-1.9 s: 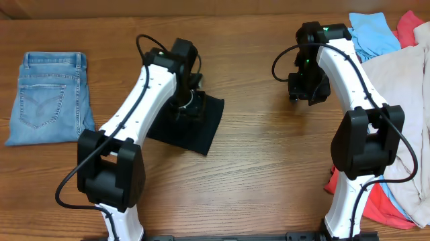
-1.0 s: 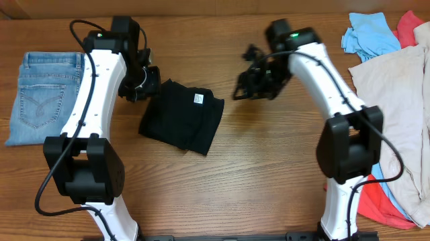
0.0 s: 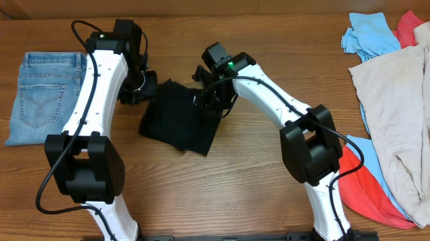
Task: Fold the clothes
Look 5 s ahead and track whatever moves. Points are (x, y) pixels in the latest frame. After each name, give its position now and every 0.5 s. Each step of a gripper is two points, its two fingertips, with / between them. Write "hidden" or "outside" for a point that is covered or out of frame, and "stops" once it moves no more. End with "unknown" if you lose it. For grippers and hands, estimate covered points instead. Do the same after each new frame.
folded black garment: (182, 118) (197, 125) (212, 128) (212, 129) (212, 129) (213, 129) (216, 133) (224, 130) (228, 127) stops
robot's left gripper: (139, 102)/(155, 99) (139, 102)/(155, 99) (148, 99)/(164, 96) (180, 90)/(195, 90) (182, 95)/(198, 96) (183, 99)/(198, 100) (181, 125)/(186, 126) (179, 128)/(186, 128) (185, 102)/(197, 101) (174, 100)/(187, 98) (173, 102)/(188, 99)
robot's right gripper: (199, 116)/(199, 116) (228, 121)/(228, 121) (240, 131)/(241, 131) (249, 128)/(253, 128) (253, 134)/(257, 134) (233, 140)/(240, 139) (244, 145)/(251, 144) (257, 120)/(265, 119) (260, 118)/(274, 115) (238, 98)/(253, 90) (217, 108)/(229, 96)

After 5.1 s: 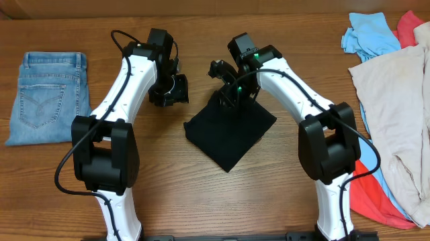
folded black garment: (228, 127) (231, 124) (237, 118) (242, 112) (242, 113) (242, 114) (242, 114) (240, 116) (235, 118) stops
robot's left gripper: (173, 102)/(187, 100) (173, 102)/(187, 100) (176, 100)/(190, 97) (202, 96)/(217, 95) (211, 109)/(226, 109) (211, 108)/(227, 109) (206, 56)/(231, 60) (204, 87)/(223, 89) (202, 126)/(206, 126) (189, 95)/(215, 93) (201, 92)/(227, 91)
robot's right gripper: (221, 106)/(227, 101) (239, 86)/(239, 86) (255, 99)/(255, 99) (258, 100)/(259, 100) (268, 103)/(271, 103) (276, 108)/(280, 107) (266, 107)/(272, 107) (248, 129)/(256, 129) (258, 119)/(268, 117) (267, 114)/(278, 111) (267, 114)/(279, 112)

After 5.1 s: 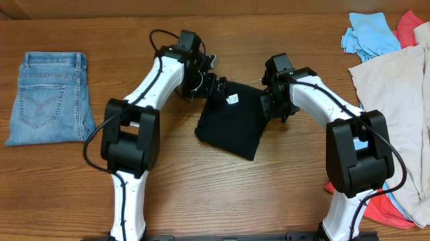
folded black garment: (233, 119) (234, 120) (182, 108) (123, 95) (78, 87) (55, 79) (50, 80) (47, 82) stops
robot's left gripper: (204, 94)/(228, 94) (224, 96)/(224, 96) (176, 85)/(177, 85) (105, 71)/(105, 71) (55, 65)/(56, 65) (17, 56)/(18, 56) (5, 62)/(31, 58) (20, 45)/(60, 38) (126, 46)/(162, 50) (107, 80)/(149, 77) (86, 122)/(132, 118)
robot's right gripper: (267, 115)/(279, 112) (268, 117)/(280, 114) (283, 92)/(298, 91) (294, 93)/(311, 92) (295, 94)/(312, 93) (295, 95)/(312, 94) (295, 96)/(312, 94) (288, 88)/(314, 86) (269, 62)/(300, 60) (300, 67)/(337, 69) (305, 117)/(342, 120)

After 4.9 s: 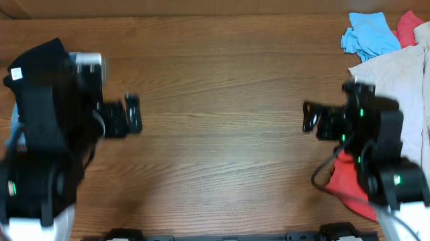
robot's left gripper: (89, 107)/(136, 103) (71, 167)/(116, 155) (70, 174)/(116, 162) (70, 174)/(116, 162) (70, 175)/(116, 162) (70, 175)/(116, 162) (70, 175)/(116, 162) (70, 175)/(116, 163) (96, 164)/(135, 156) (103, 141)/(141, 137) (110, 144)/(147, 141)
robot's right gripper: (304, 108)/(341, 111) (304, 131)/(339, 135) (300, 134)/(335, 138) (306, 131)/(341, 132) (304, 132)/(338, 128) (297, 139)/(331, 133) stops

